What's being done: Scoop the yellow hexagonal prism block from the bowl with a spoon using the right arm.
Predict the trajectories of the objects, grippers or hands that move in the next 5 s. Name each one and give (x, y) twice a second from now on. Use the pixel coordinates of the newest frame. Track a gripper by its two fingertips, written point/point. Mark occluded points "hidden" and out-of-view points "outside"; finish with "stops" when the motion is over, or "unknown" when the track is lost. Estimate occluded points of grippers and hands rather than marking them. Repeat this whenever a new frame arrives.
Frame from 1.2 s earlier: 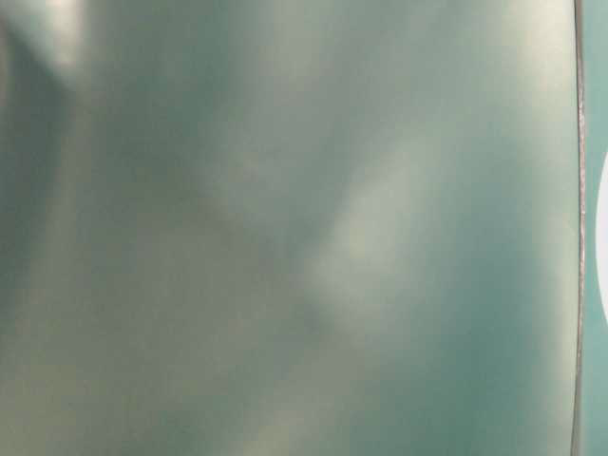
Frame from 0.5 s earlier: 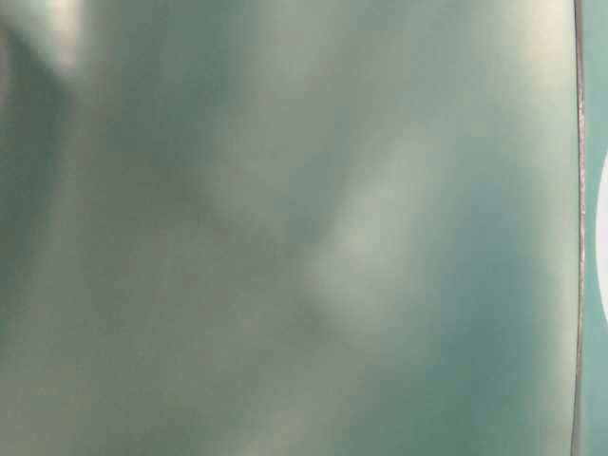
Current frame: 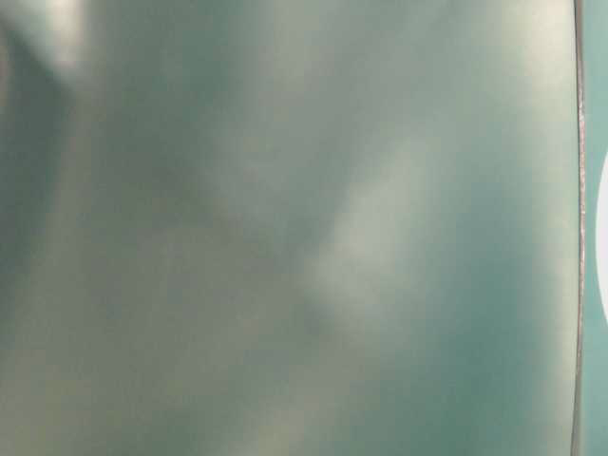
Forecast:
red plastic spoon: hidden hidden hidden hidden hidden hidden (559, 88) (574, 132) hidden hidden (584, 189)
black robot gripper: outside outside outside outside outside outside (513, 24)/(505, 38) (550, 113)/(545, 123) outside outside (606, 207)/(606, 214)

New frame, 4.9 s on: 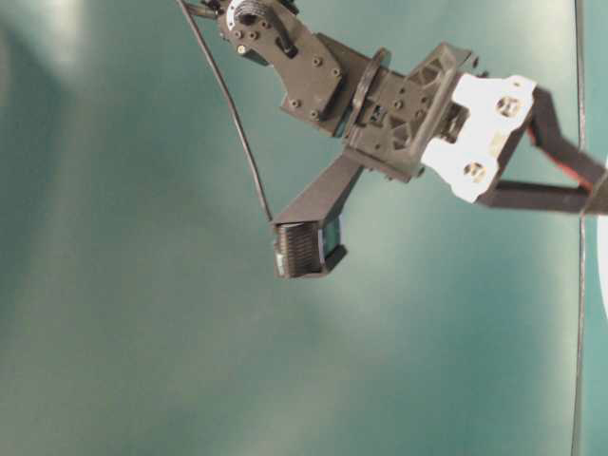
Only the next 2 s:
red plastic spoon: (587, 185) (575, 200) (569, 222) (563, 243) (387, 199)
yellow hexagonal block: hidden hidden hidden (589, 325) (386, 244)
black robot gripper: (606, 199)/(606, 208) (606, 228)/(606, 234) (577, 218)/(573, 226) (546, 207)/(537, 218) (376, 141)/(360, 151)

